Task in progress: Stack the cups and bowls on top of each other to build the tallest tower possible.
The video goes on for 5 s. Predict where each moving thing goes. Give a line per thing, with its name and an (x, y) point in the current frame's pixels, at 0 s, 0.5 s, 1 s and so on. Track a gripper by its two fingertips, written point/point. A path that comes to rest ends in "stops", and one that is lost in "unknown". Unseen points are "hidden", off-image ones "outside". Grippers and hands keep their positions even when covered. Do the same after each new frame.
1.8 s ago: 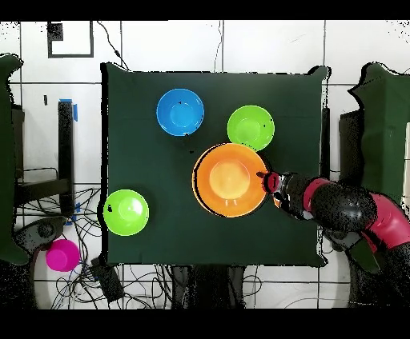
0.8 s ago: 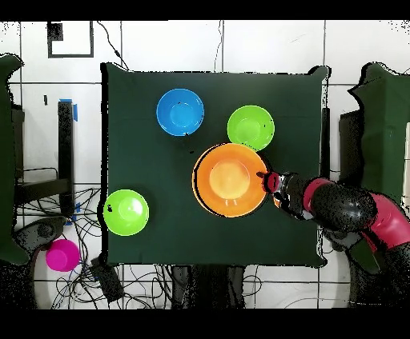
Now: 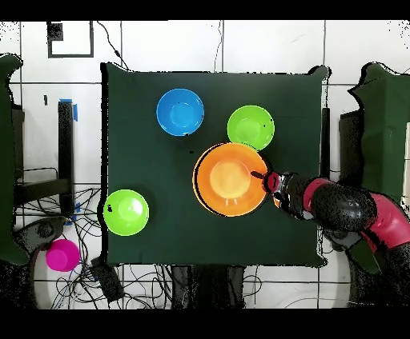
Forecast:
gripper: (256, 172)/(266, 173) (256, 172)/(266, 173) (257, 172)/(268, 173) (266, 167)/(276, 169) (270, 162)/(281, 164) (280, 168)/(292, 170) (307, 160)/(321, 162) (330, 147)/(345, 150) (323, 144)/(339, 147) (296, 121)/(313, 123) (292, 88)/(310, 90)

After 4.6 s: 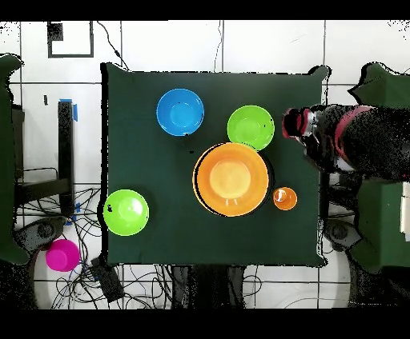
gripper: (294, 115)/(311, 117) (295, 83)/(313, 85) (333, 55)/(352, 60) (354, 36)/(374, 41) (342, 16)/(362, 22) (331, 11)/(350, 17) (339, 18)/(358, 25) (343, 46)/(362, 52) (361, 91)/(379, 97) (355, 118)/(371, 124) (336, 129)/(351, 134)

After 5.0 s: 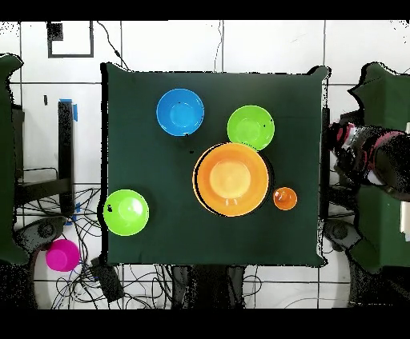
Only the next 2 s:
gripper: (336, 129)/(351, 134) (310, 136)/(324, 140) (293, 149)/(306, 152) (283, 159)/(296, 163) (282, 164)/(295, 168)

